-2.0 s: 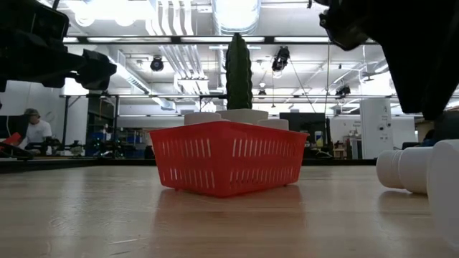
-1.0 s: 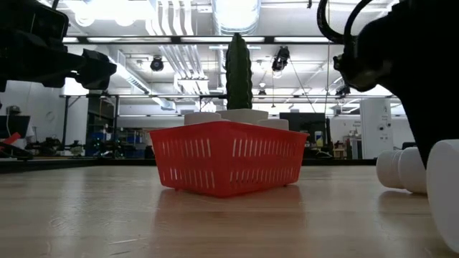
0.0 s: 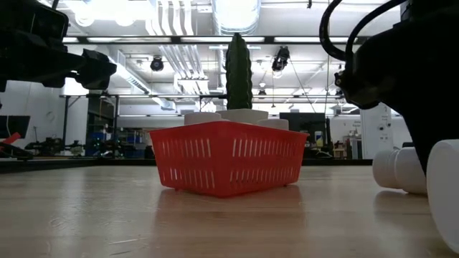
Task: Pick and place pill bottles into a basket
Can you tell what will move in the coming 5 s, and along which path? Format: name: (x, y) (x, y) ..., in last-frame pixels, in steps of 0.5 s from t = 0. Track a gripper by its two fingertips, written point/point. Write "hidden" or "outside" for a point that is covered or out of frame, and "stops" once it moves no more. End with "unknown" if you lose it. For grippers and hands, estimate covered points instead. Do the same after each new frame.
white pill bottle: (415, 171) (415, 171) (416, 171) (417, 171) (418, 171) (417, 170) (395, 154) (345, 118) (295, 82) (232, 23) (207, 1)
robot's left gripper: (113, 68)/(85, 62) (114, 67)/(85, 62) (114, 67)/(85, 62) (114, 67)/(85, 62) (114, 67)/(85, 61) (113, 67)/(85, 62) (113, 66)/(84, 62) (112, 45)/(82, 45) (112, 26)/(87, 33) outside/(81, 15) (136, 13)/(118, 37)
robot's right gripper: outside outside outside outside outside outside outside (411, 156)/(414, 160) (322, 98)/(328, 109) (243, 25)/(251, 45) (214, 2)/(222, 24)

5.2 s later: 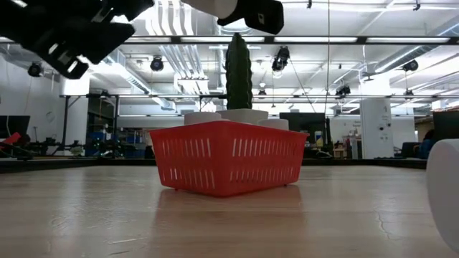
robot's left gripper: (151, 2)/(135, 26) outside/(164, 20) outside/(160, 16) outside outside outside outside outside outside outside outside
robot's right gripper: outside/(220, 20) outside/(221, 19) outside/(221, 16) outside/(219, 14) outside/(220, 14) outside/(220, 12) outside/(220, 7) outside/(218, 3) outside/(218, 3) outside/(221, 6) outside/(213, 6)

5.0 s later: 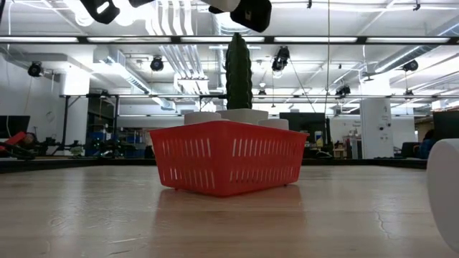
white pill bottle: (209, 0) (203, 1) (201, 6) (214, 25) (226, 44) (244, 59) (243, 90) (243, 108) (245, 107) (249, 111) (253, 123)
white pill bottle: (203, 149) (203, 149) (203, 149) (203, 149) (203, 149) (203, 149) (207, 149) (209, 149) (209, 149) (210, 149) (214, 149)
robot's left gripper: outside outside outside/(177, 4) (195, 8)/(179, 16) (225, 26)/(208, 35) (245, 41)/(225, 48) (252, 84)/(232, 89) (247, 88)/(226, 93) (249, 87)/(229, 91) (253, 86)/(234, 90) (256, 113)/(236, 117)
robot's right gripper: outside/(213, 6) outside/(210, 9) outside/(229, 20) (264, 10)/(266, 29) (275, 34)/(275, 34) (300, 54)/(300, 54) (304, 44)/(304, 44) (304, 36)/(304, 36) stops

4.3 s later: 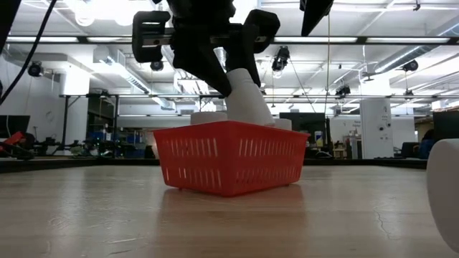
white pill bottle: (248, 106) (251, 118) (255, 130) (256, 145) (255, 153) stops
white pill bottle: (209, 149) (213, 149) (216, 149) (219, 149) stops
robot's left gripper: (252, 86)/(232, 90) (253, 90)/(234, 94) (262, 114)/(241, 118) (262, 115)/(237, 119) (263, 102)/(238, 106) (234, 69)/(207, 65) outside outside outside (131, 4)/outside (148, 17)/(127, 9)
robot's right gripper: (303, 36)/(303, 36) (302, 36)/(302, 36) (301, 36)/(301, 36) (301, 36)/(301, 36) (301, 36)/(301, 36) (301, 36)/(301, 36) (294, 33)/(294, 33) (273, 16)/(273, 16) (266, 26)/(266, 26) (277, 25)/(277, 25) (254, 48)/(254, 48)

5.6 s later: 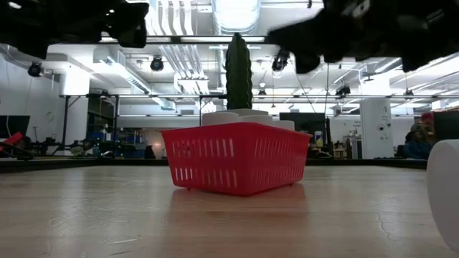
robot's left gripper: (147, 7)/outside (133, 38)/(116, 30) (133, 51)/(116, 43) (134, 42)/(115, 32) (135, 24)/(112, 13) (144, 21)/(113, 6) (200, 67)/(176, 59) (202, 28)/(182, 19) (195, 11)/(194, 10) (215, 40)/(215, 40) (240, 73)/(240, 73)
robot's right gripper: (267, 31)/(267, 31) (298, 45)/(298, 45) (309, 47)/(309, 48) (302, 42)/(302, 42) (302, 48)/(302, 48) (302, 48)/(302, 48) (303, 48)/(303, 48) (303, 53)/(303, 53) (303, 55)/(303, 55) (303, 56)/(303, 56) (325, 47)/(325, 47)

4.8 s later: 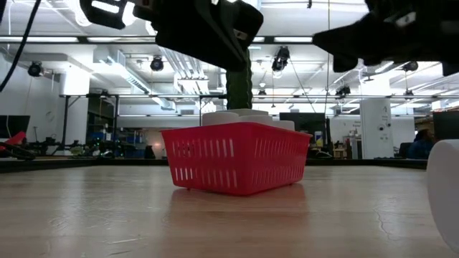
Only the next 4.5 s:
white pill bottle: (220, 149) (220, 149) (220, 149) (219, 149) (214, 149) (208, 150) stops
robot's left gripper: (239, 64)/(239, 64) (243, 80)/(243, 80) (243, 100)/(243, 100) (242, 110)/(242, 110) (230, 119)/(230, 119) (230, 118)/(230, 118) outside (141, 11)/(140, 11) (108, 40)/(108, 40) (106, 51)/(106, 51)
robot's right gripper: (308, 40)/(308, 41) (339, 44)/(339, 44) (339, 45)/(339, 45) (339, 54)/(339, 54) (339, 55)/(339, 55) (339, 55)/(339, 55) (340, 59)/(340, 59) (340, 58)/(340, 58) outside outside

